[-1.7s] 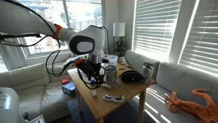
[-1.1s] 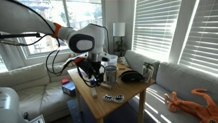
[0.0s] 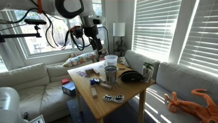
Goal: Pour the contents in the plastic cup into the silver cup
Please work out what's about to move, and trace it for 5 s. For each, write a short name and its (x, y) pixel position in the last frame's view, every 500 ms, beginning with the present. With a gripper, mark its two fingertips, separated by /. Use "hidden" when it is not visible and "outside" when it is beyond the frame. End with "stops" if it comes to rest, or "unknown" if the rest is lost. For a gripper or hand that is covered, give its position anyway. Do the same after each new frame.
translucent plastic cup: (111, 63) (111, 63) (111, 63) (111, 63) (111, 63) (112, 62) (113, 60) (113, 56) (111, 54) (110, 54) (108, 52)
gripper: (101, 55)/(96, 50) (104, 52)/(98, 48) (108, 49)/(103, 46) (109, 53)/(103, 50) (109, 59)/(104, 57) (108, 60)/(106, 60) (110, 57)/(110, 57) (109, 50)/(108, 49) (107, 50)/(106, 50) (107, 49)/(106, 49) (103, 49)/(103, 49)

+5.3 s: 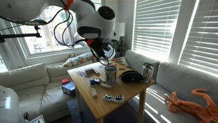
translucent plastic cup: (107, 52) (107, 54) (105, 55) (104, 55) (103, 55) (102, 55) (101, 56) stops
gripper: (103, 50)/(103, 49) (102, 53)/(102, 52) (100, 54)/(99, 54) (96, 54)/(96, 53) (97, 54)/(96, 54) (98, 55)/(97, 54) (98, 55)/(98, 54) stops

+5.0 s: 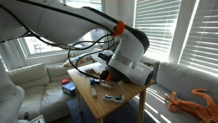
translucent plastic cup: (102, 58) (103, 45) (105, 47) (106, 50) (108, 54) (107, 54) (106, 59) (106, 60) (106, 61) (106, 62) (106, 63)
gripper: (99, 56)/(98, 56) (99, 47)/(98, 47) (98, 42)/(98, 42) (101, 48)/(101, 48) (102, 49)/(102, 49) (102, 50)/(102, 50) (101, 54)/(101, 54) (101, 55)/(101, 55) (103, 58)/(102, 57) stops

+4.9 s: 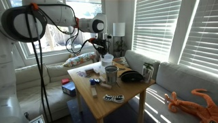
silver metal cup: (111, 74) (111, 74) (111, 74) (111, 74) (111, 74) (111, 74) (111, 74) (111, 74) (111, 69) (111, 64) (109, 58)
gripper: (103, 59)/(103, 59) (106, 56)/(103, 55) (113, 47)/(106, 45) (117, 54)/(110, 51) (116, 57)/(109, 53) (118, 62)/(111, 58) (122, 70)/(113, 65) (118, 74)/(113, 70) (115, 73)/(114, 72) (115, 68)/(115, 68) (113, 52)/(113, 52)

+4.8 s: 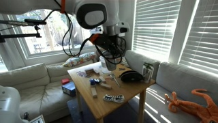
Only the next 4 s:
silver metal cup: (110, 61) (107, 54) (103, 47) (105, 51) (106, 51) (105, 53) (106, 59) (107, 62) (107, 62)
gripper: (115, 59)/(114, 59) (108, 45)/(108, 45) (106, 46)/(106, 45) (108, 49)/(108, 49) (110, 49)/(109, 49) (109, 50)/(108, 49) (109, 53)/(108, 53) (111, 54)/(108, 51) (115, 50)/(108, 45)

